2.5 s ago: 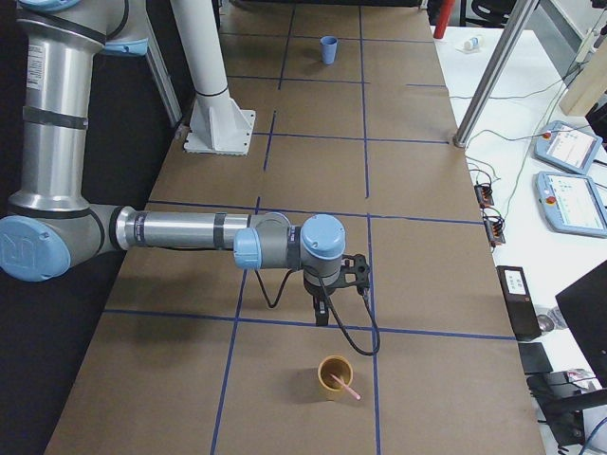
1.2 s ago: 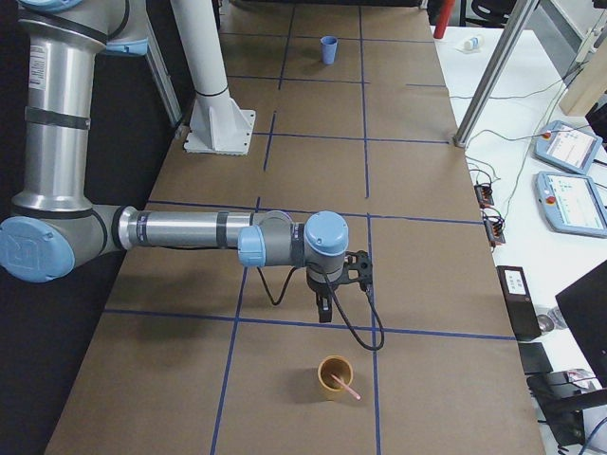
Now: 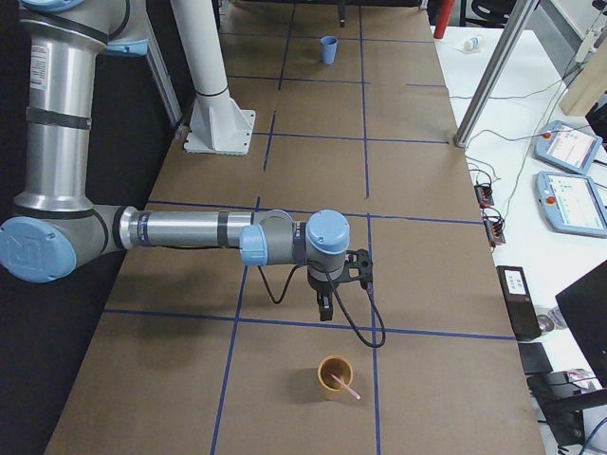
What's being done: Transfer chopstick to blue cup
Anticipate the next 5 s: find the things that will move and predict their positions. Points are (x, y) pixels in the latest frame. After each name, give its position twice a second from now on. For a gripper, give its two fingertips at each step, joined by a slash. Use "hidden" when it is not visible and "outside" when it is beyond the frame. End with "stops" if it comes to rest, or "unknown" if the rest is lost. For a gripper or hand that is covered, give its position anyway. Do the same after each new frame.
blue cup: (328, 50) (328, 50) (328, 50) (330, 51) (332, 56) (335, 80) (337, 101) (332, 110) (327, 119) (324, 123) (322, 123)
robot's left gripper: (340, 28)/(341, 35) (332, 37)/(331, 44) (330, 42)/(329, 49) (330, 48)/(330, 48) (336, 49)/(336, 49) (344, 66)/(344, 67) (336, 98)/(336, 99) (329, 111)/(329, 111) (325, 115)/(325, 115) stops

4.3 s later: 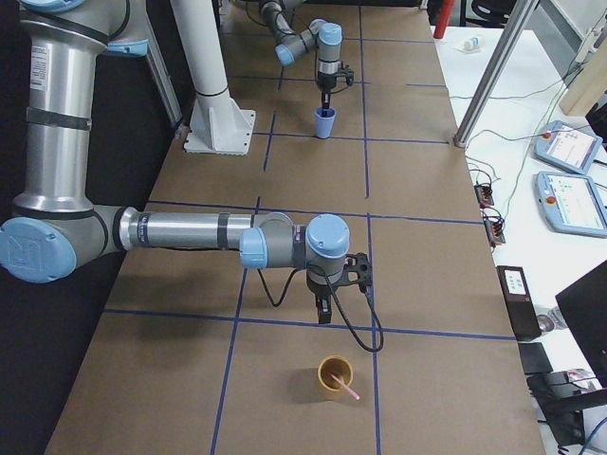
robot's left gripper: (324, 116)/(324, 117) (322, 117)/(322, 118) (325, 105)/(325, 114) (340, 69)/(337, 78) (350, 28)/(346, 36) (341, 2)/(339, 10) (337, 0)/(335, 7) stops
robot's right gripper: (319, 284)/(322, 316) (319, 284)/(322, 317) (320, 284)/(323, 316) (324, 276)/(330, 308) (334, 264)/(338, 296) (325, 277)/(328, 309) (311, 317)/(307, 353) (345, 360)/(333, 399) (361, 374)/(346, 413) (364, 370)/(351, 408) (360, 377)/(350, 406)

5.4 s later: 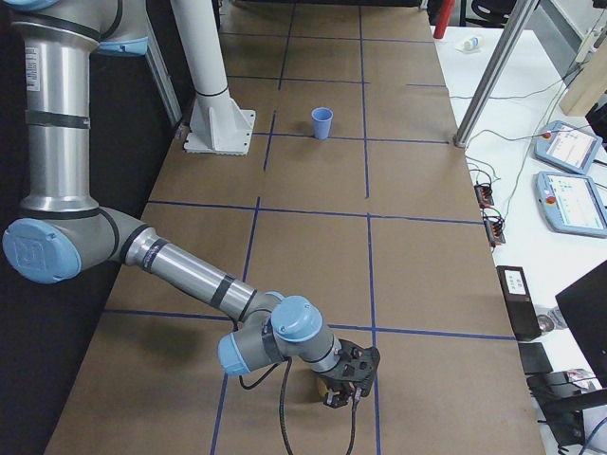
pink chopstick: hidden hidden (353, 377) (356, 372) (358, 343) (357, 286) (355, 233) (349, 187) (342, 142) (338, 102) (335, 94)
robot's right gripper: (358, 386)/(355, 395) (363, 373)/(362, 377) (371, 374)/(370, 378) (378, 371)/(377, 376) (389, 328)/(389, 332) (379, 253)/(379, 256) (373, 213)/(374, 215) (366, 165)/(366, 167) (350, 119)/(350, 120) (347, 96)/(347, 98) (350, 92)/(350, 94)

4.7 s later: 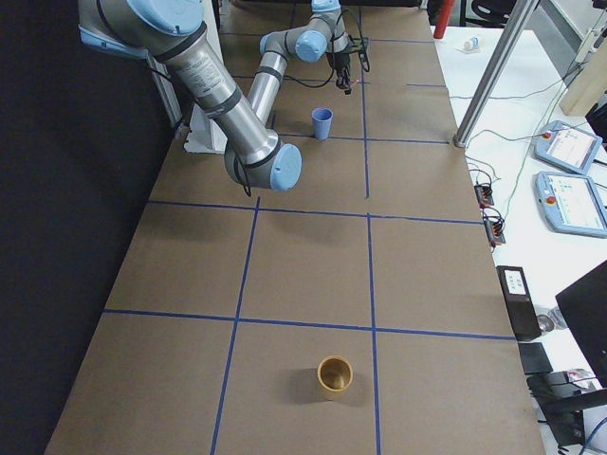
pink chopstick: (337, 89) (335, 97) (333, 105) (332, 110) (332, 111) hidden hidden hidden (328, 115) stops
robot's right gripper: (349, 92)/(349, 94) (350, 95)/(349, 96) (343, 102)/(342, 104) (341, 107)/(341, 108) (343, 104)/(341, 113) (354, 98)/(352, 113) (374, 124)/(375, 142) (381, 181)/(387, 203) (360, 254)/(371, 283) (328, 290)/(334, 323) (327, 288)/(332, 320)

